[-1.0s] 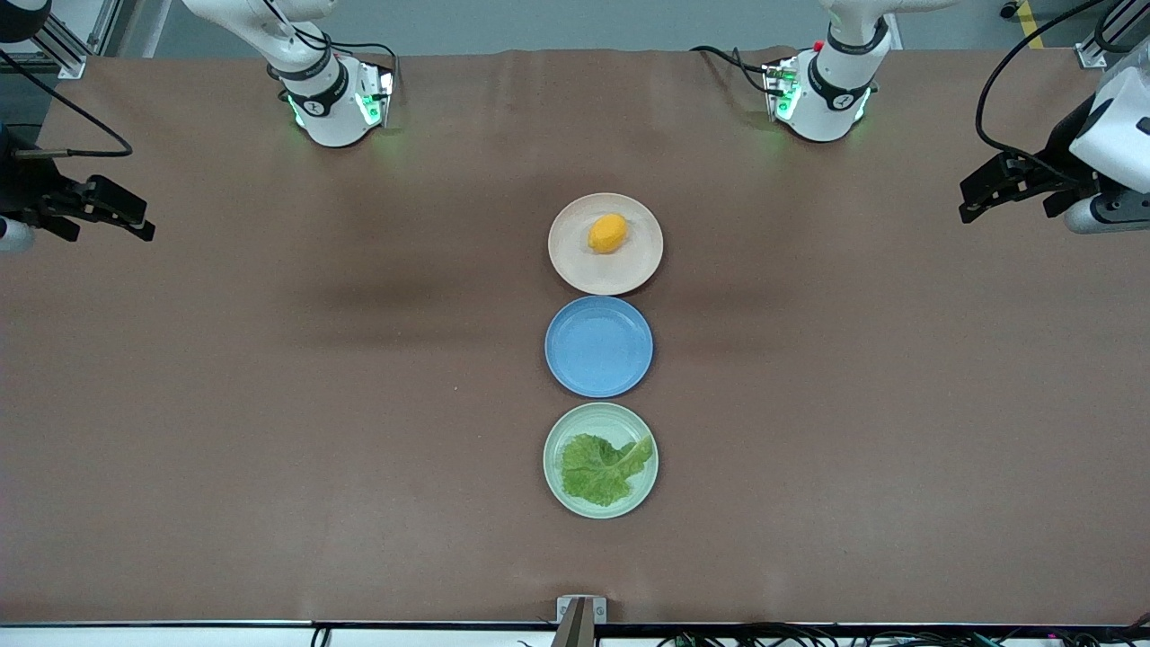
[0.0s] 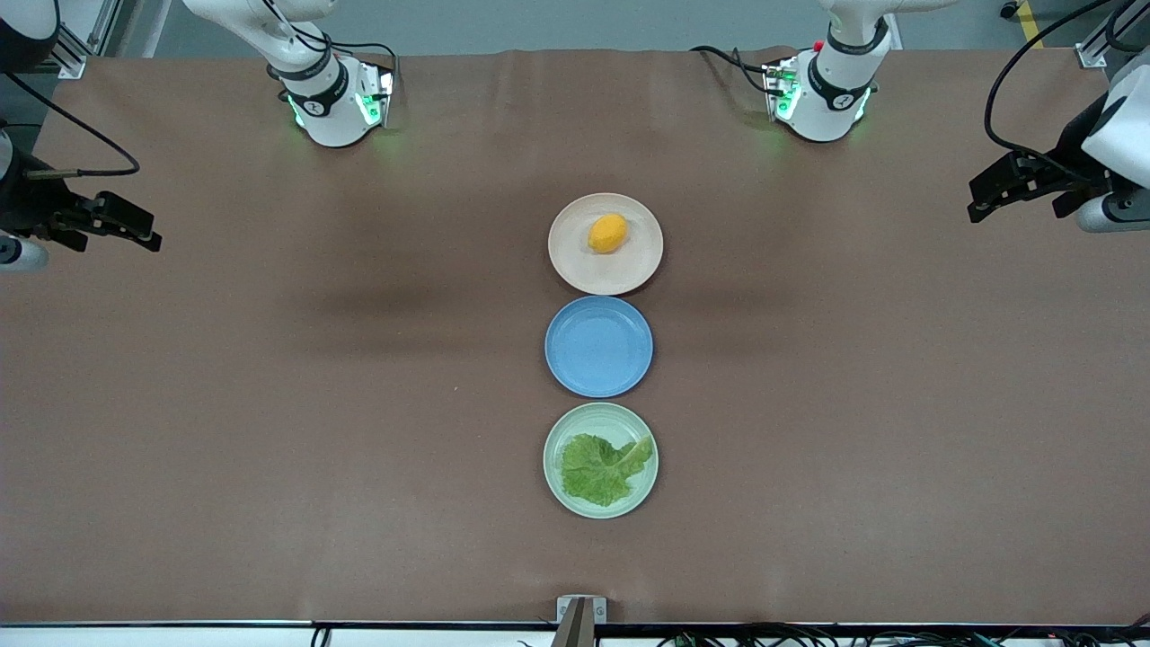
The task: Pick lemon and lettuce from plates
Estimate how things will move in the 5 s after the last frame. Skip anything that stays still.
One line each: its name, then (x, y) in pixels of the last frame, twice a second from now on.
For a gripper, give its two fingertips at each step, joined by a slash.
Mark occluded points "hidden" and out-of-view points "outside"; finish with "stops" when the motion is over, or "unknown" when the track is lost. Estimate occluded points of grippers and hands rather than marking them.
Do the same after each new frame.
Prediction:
yellow lemon: (607, 232) (607, 232) (607, 232) (607, 232) (603, 236) (572, 267) (541, 297) (416, 354) (318, 381) (314, 389) (315, 390)
green lettuce leaf: (602, 467) (602, 467) (602, 467) (602, 467) (602, 467) (602, 467) (602, 467) (597, 467) (608, 474) (694, 455) (772, 421)
robot's left gripper: (974, 216)/(1052, 212) (966, 232)/(1042, 229) (854, 321)/(922, 334) (706, 382)/(760, 406) (627, 427)/(669, 452) (621, 450)/(648, 472) (617, 450)/(638, 468) (624, 459)/(628, 462) (634, 469)/(636, 471) (719, 440)/(721, 441) (810, 399)/(812, 400)
robot's right gripper: (89, 243)/(156, 243) (136, 265)/(197, 271) (313, 247)/(366, 270) (527, 215)/(568, 241) (580, 217)/(613, 243) (592, 227)/(618, 248) (568, 260)/(592, 277) (403, 359)/(433, 371) (295, 385)/(325, 392) stops

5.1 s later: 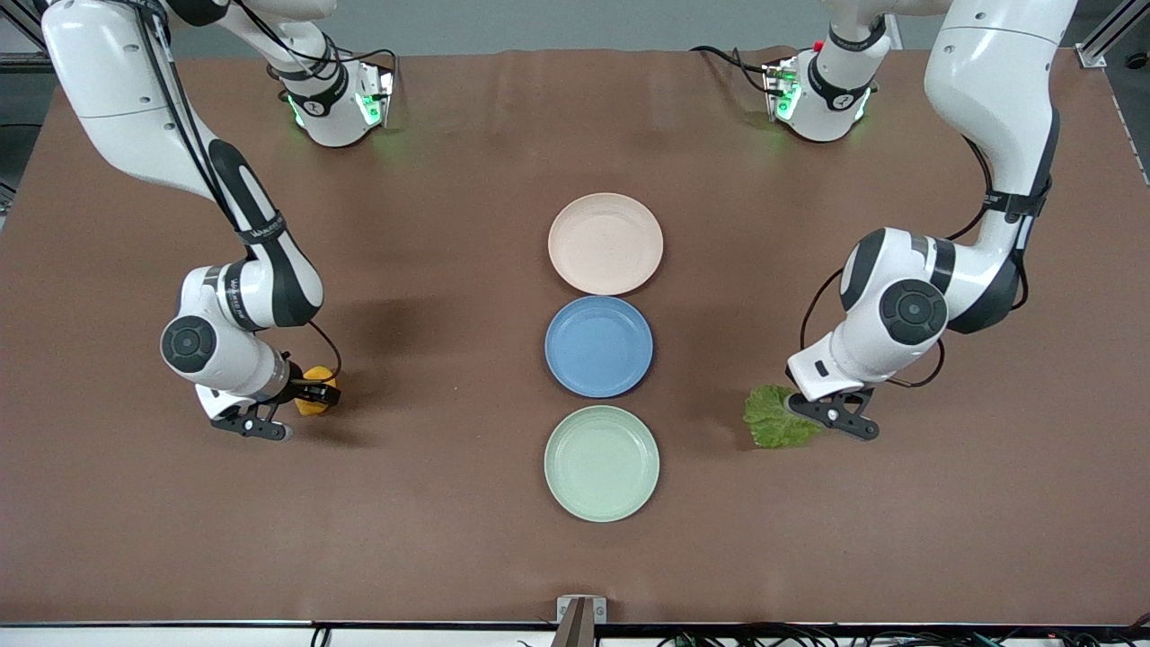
green lettuce leaf: (780, 417) (785, 395) (786, 392) (799, 390) stops
robot's left gripper: (809, 395)/(811, 396) (810, 369)/(818, 372) (806, 365)/(815, 368) (825, 368)/(846, 373) (844, 350)/(905, 350) (934, 302)/(1011, 297) (954, 226)/(1034, 228) (954, 178)/(1030, 180) (958, 180)/(1036, 181) (959, 206)/(1035, 207) (961, 205)/(1038, 206)
robot's right gripper: (293, 392)/(330, 400) (246, 398)/(297, 404) (136, 363)/(196, 365) (85, 346)/(151, 350) (90, 339)/(156, 342) (86, 329)/(154, 329) (78, 279)/(148, 279) (65, 248)/(136, 249) (68, 240)/(140, 239) (64, 236)/(136, 236) (66, 231)/(136, 230)

